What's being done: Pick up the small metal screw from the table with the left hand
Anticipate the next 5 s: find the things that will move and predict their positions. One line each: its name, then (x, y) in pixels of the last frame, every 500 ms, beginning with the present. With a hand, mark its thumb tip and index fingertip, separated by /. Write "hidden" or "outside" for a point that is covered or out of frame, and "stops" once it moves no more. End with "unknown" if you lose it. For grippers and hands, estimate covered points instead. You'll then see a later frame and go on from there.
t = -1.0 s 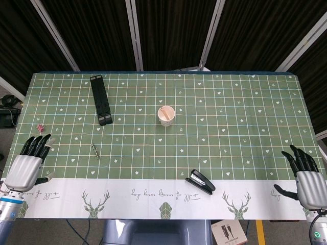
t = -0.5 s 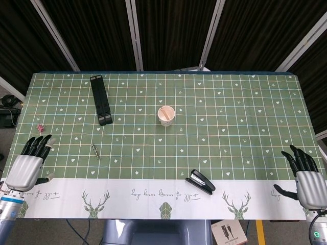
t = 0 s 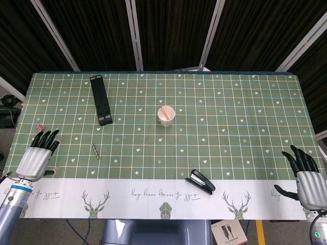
left robot hand: (58, 169)/(60, 138) (75, 161)/(81, 131) (90, 157)/(98, 131) (92, 159)/(100, 133) (97, 158)/(106, 135) (97, 155)/(105, 134) (89, 152)/(96, 135) (89, 150)/(96, 137) (91, 150)/(97, 139) (92, 149)/(96, 141) (92, 149)/(96, 142)

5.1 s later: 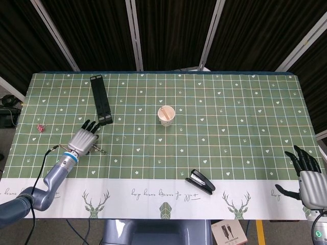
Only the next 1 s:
small metal screw: (99, 149) (102, 144) (112, 142)
left robot hand: (92, 149)/(96, 142) (95, 143)/(99, 136) (106, 142)/(112, 137)

